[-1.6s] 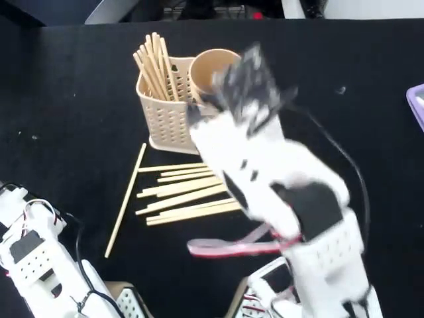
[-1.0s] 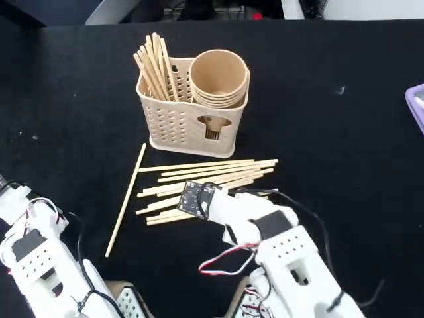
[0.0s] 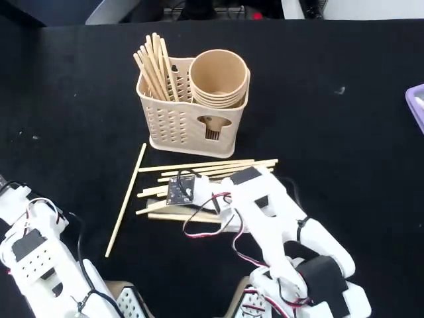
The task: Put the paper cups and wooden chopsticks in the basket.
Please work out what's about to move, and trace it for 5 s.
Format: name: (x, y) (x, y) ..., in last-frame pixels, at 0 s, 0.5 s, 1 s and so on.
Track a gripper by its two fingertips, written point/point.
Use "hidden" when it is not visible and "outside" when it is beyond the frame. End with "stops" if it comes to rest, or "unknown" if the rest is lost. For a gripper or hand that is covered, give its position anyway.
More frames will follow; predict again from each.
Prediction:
wooden chopstick: (215, 213) (206, 201) (197, 188) (204, 193) (215, 203) (220, 202) (221, 198) (222, 198) (218, 193) (176, 134) (156, 52)
wooden chopstick: (207, 215) (193, 203) (180, 191) (193, 197) (212, 208) (215, 204) (215, 202) (216, 201) (215, 195) (175, 137) (154, 53)
wooden chopstick: (208, 220) (190, 206) (172, 192) (187, 198) (210, 210) (215, 206) (212, 214) (210, 220) stops
right gripper: (205, 222)/(207, 210) (197, 211)/(199, 199) (188, 200)/(191, 188) (198, 204)/(203, 184) (213, 212)/(220, 183) (216, 211)/(224, 184) (214, 209)/(222, 189) (213, 205)/(218, 193) (212, 198)/(216, 189) (178, 145)/(187, 134) (147, 49)/(161, 43)

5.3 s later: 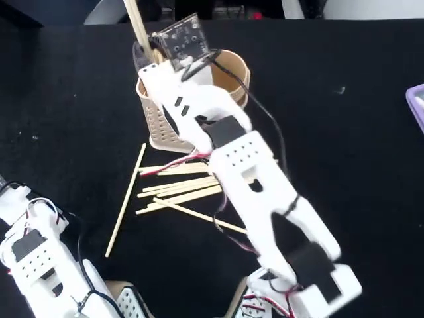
wooden chopstick: (195, 197) (195, 197) (195, 197) (193, 196) (190, 201) (187, 213) (191, 221) (194, 229) (198, 234) (200, 228) (186, 169)
wooden chopstick: (148, 46) (164, 83) stops
wooden chopstick: (146, 46) (161, 85) stops
wooden chopstick: (210, 219) (210, 219) (210, 219) (210, 222) (210, 224) (211, 226) (211, 226) (211, 226) (210, 229) (208, 227) (193, 169)
right gripper: (137, 42)/(150, 37) (148, 60)/(171, 52) (185, 178)/(200, 162) (188, 197)/(197, 177) (190, 211)/(195, 192) (191, 218)/(194, 206) (195, 226)/(199, 211) (200, 234)/(203, 216) (204, 239)/(207, 223) (204, 233)/(207, 222) (193, 181)/(199, 171)

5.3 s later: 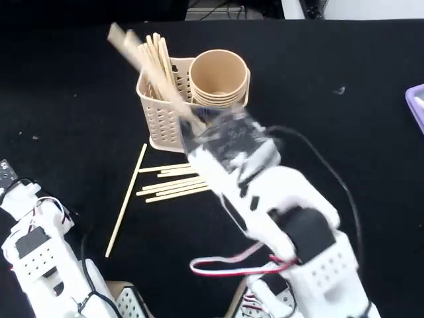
wooden chopstick: (126, 200) (126, 200) (126, 200) (126, 200) (126, 200) (126, 200) (123, 199) (117, 201) (160, 205) (179, 201) (197, 198)
wooden chopstick: (169, 96) (146, 44) (150, 50) (154, 101) stops
wooden chopstick: (176, 95) (148, 42) (152, 49) (158, 91) stops
left gripper: (38, 212)/(30, 217) (38, 212)/(30, 217) (38, 212)/(30, 217) (41, 211)/(32, 215) (121, 202)/(93, 197) (135, 207)/(111, 201) (125, 210)/(116, 205) (113, 217)/(106, 209) (141, 227)/(134, 218) (171, 217)/(162, 204) (184, 207)/(175, 188)
right gripper: (181, 117)/(193, 108) (137, 38)/(150, 32) (147, 60)/(160, 54) (216, 106)/(240, 91) (277, 189)/(298, 185) (275, 193)/(293, 191) stops

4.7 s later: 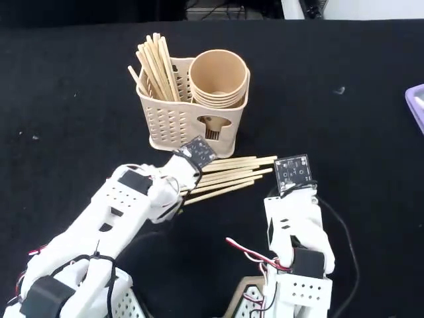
wooden chopstick: (197, 199) (197, 197) (195, 191) (191, 204) (192, 204) (197, 204) (197, 207) (190, 192) (182, 178) (168, 147) (129, 56)
wooden chopstick: (215, 182) (216, 181) (219, 182) (213, 191) (206, 197) (202, 201) (202, 201) (194, 188) (186, 176) (172, 148) (131, 56)
wooden chopstick: (205, 189) (205, 189) (199, 187) (192, 192) (189, 193) (186, 197) (187, 199) stops
left gripper: (180, 211)/(170, 192) (187, 205)/(178, 185) (193, 200)/(188, 187) (185, 214)/(178, 195) (186, 209)/(178, 193) (191, 209)/(184, 195) (195, 213)/(187, 197) (182, 200)/(175, 188) (170, 188)/(164, 178) (156, 160)/(150, 155) (136, 75)/(128, 73)
right gripper: (275, 195)/(291, 192) (275, 195)/(291, 192) (275, 195)/(291, 192) (275, 195)/(291, 192) (275, 195)/(291, 192) (275, 195)/(291, 192) (275, 195)/(291, 192) (290, 189)/(306, 189) (305, 182)/(321, 186) (317, 178)/(333, 184) (317, 178)/(333, 184)

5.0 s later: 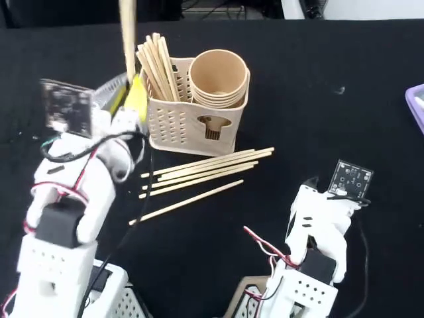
wooden chopstick: (129, 56) (141, 49) (152, 42) (155, 65) (156, 89) stops
wooden chopstick: (131, 56) (142, 49) (153, 42) (158, 64) (160, 86) stops
left gripper: (136, 75)/(128, 73) (148, 58)/(139, 57) (159, 42)/(150, 42) (155, 56)/(135, 56) (156, 104)/(123, 98) (166, 169)/(147, 152) (173, 209)/(165, 185) (175, 207)/(168, 184) (174, 202)/(168, 182) (174, 202)/(168, 181) (175, 204)/(171, 185)

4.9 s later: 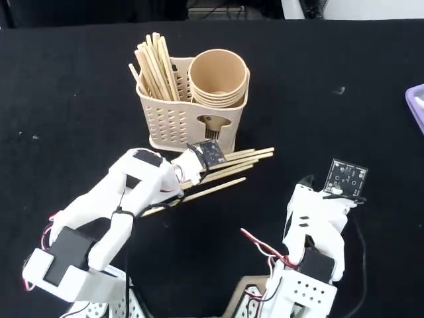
wooden chopstick: (201, 176) (205, 184) (206, 185) (197, 187) (191, 186) (191, 186) (191, 185) (190, 184) stops
wooden chopstick: (196, 182) (199, 189) (200, 193) (192, 201) (181, 201) (182, 203) (181, 203) (179, 202) (176, 201) (173, 208) (171, 221)
wooden chopstick: (189, 198) (190, 200) (191, 205) (191, 205) (191, 205) (191, 205) (188, 206) (181, 208) (174, 210) (174, 216) (180, 224)
left gripper: (174, 203)/(170, 184) (178, 205)/(174, 190) (175, 205)/(171, 193) (168, 212)/(163, 197) (156, 222)/(149, 199) (163, 229)/(154, 201) (166, 225)/(157, 199) (160, 225)/(153, 202) (155, 225)/(149, 206) (154, 229)/(148, 212) (157, 236)/(150, 220)

